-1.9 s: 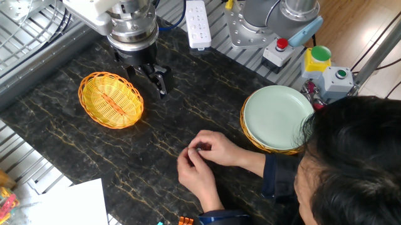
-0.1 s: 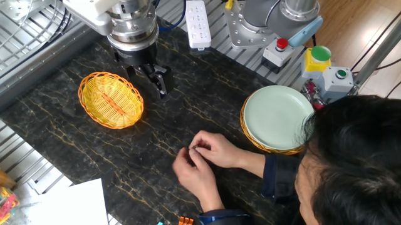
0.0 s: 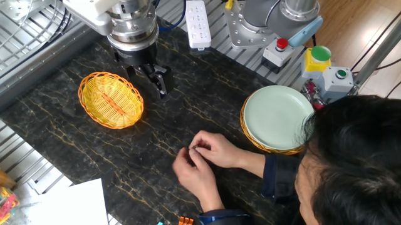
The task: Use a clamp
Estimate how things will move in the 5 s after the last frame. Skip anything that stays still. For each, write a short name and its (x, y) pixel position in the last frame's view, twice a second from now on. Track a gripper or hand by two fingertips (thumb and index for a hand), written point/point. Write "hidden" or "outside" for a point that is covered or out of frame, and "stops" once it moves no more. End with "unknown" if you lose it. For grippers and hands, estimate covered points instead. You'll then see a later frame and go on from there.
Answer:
small metal clip: (193, 149) (190, 151) hidden hidden hidden hidden (189, 148) (169, 143) (149, 137) (155, 132) (154, 125)
black two-finger gripper: (133, 81)/(162, 97) (133, 81)/(162, 97) (133, 81)/(162, 97) (140, 87)/(153, 95) (143, 91)/(148, 93) (144, 93)/(148, 95) (145, 96)/(149, 98) (142, 96)/(157, 106) (139, 95)/(164, 112) (141, 102)/(162, 119) (138, 115)/(159, 131)
hand on the left: (192, 150)/(185, 148) (191, 150)/(182, 146) (199, 150)/(189, 146) (198, 151)/(189, 146) (194, 152)/(189, 147) (190, 151)/(187, 147) (191, 149)/(186, 143) (193, 152)/(186, 148) (195, 155)/(187, 154) (198, 152)/(193, 151) (198, 152)/(193, 151)
hand on the right: (196, 149)/(190, 147) (197, 149)/(191, 146) (199, 151)/(191, 148) (201, 152)/(193, 148) (201, 155)/(193, 149) (200, 156)/(192, 148) (199, 155)/(191, 146) (178, 152)/(170, 145) (157, 151)/(150, 144) (159, 141)/(154, 134) (158, 131)/(153, 129)

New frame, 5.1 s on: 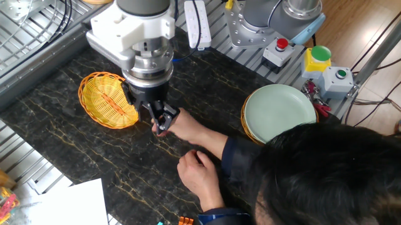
small metal clip: (154, 124) (149, 127) (143, 128) (144, 129) (145, 131) (141, 126) (128, 119) (127, 116) (130, 114) (134, 111) (123, 117)
yellow oval wicker basket: (111, 100) (111, 100) (111, 100) (111, 100) (111, 100) (111, 100) (111, 100) (154, 129) (164, 137) (169, 142) (165, 139)
black two-finger gripper: (137, 117)/(159, 134) (135, 121)/(154, 132) (137, 127)/(150, 132) (139, 128)/(147, 131) (141, 128)/(145, 130) (137, 123)/(141, 125) (123, 115)/(128, 117) (122, 113)/(127, 114) (126, 111)/(131, 112) (130, 108)/(135, 109) (120, 114)/(125, 115)
hand on the left: (198, 152)/(193, 151) (199, 152)/(194, 150) (199, 152)/(194, 151) (199, 152)/(194, 150) (199, 152)/(194, 150) (199, 153)/(193, 151) (200, 154)/(192, 152) (202, 152)/(195, 153) (192, 154)/(189, 156) (214, 149)/(206, 152) (218, 149)/(210, 150)
hand on the right: (157, 129)/(153, 128) (155, 131)/(149, 128) (147, 132)/(142, 129) (148, 132)/(144, 128) (150, 131)/(148, 126) (167, 159)/(171, 149) (152, 134)/(146, 111) (187, 138)/(186, 130) (198, 152)/(191, 150) (201, 151)/(195, 150) (197, 149)/(192, 146)

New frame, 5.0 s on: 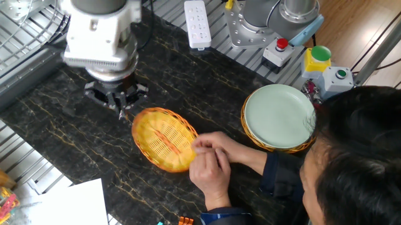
small metal clip: (123, 117) (132, 122) (157, 128) (155, 128) (149, 118) (150, 113) (152, 112) (154, 114) stops
yellow oval wicker basket: (165, 139) (159, 133) (172, 116) (180, 108) stops
black two-finger gripper: (120, 114)/(125, 115) (128, 119)/(133, 119) (154, 125)/(159, 125) (151, 126)/(156, 125) (146, 117)/(151, 116) (148, 112)/(152, 110) (150, 111)/(154, 110) (151, 113)/(157, 112) (143, 121)/(162, 115) (129, 111)/(156, 105) (129, 103)/(138, 103)
hand on the right: (197, 149)/(192, 146) (194, 148)/(189, 134) (197, 140)/(199, 128) (198, 136)/(204, 125) (197, 137)/(204, 126) stops

